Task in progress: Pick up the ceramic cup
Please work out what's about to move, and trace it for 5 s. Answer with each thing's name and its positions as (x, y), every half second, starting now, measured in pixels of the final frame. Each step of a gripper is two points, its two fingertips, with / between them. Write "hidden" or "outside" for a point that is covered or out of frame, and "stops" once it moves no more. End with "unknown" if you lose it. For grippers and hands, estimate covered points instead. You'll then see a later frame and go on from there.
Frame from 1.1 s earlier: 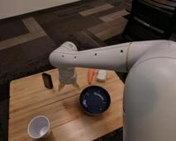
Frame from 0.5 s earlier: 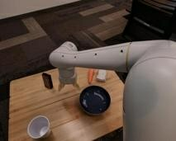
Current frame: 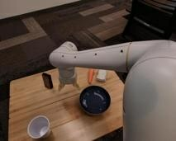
robot's right gripper: (62, 93)/(79, 91) (62, 93)/(79, 91) (62, 93)/(79, 91) (62, 93)/(79, 91) (62, 93)/(79, 91) (62, 93)/(79, 91) (62, 93)/(79, 91) (53, 95)/(70, 89) (37, 107)/(55, 95) (31, 116)/(49, 101) (31, 118)/(48, 102)

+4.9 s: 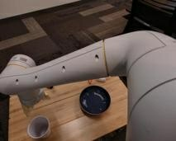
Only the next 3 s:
white cup: (39, 128) (39, 128) (39, 128) (39, 128) (38, 127) (36, 126) (34, 125)
robot's right gripper: (31, 117)/(49, 101) (32, 124)/(49, 107) (34, 126)/(50, 109) (38, 127)/(53, 111) (38, 126)/(52, 110) (35, 125)/(44, 114) (39, 119)/(40, 118)

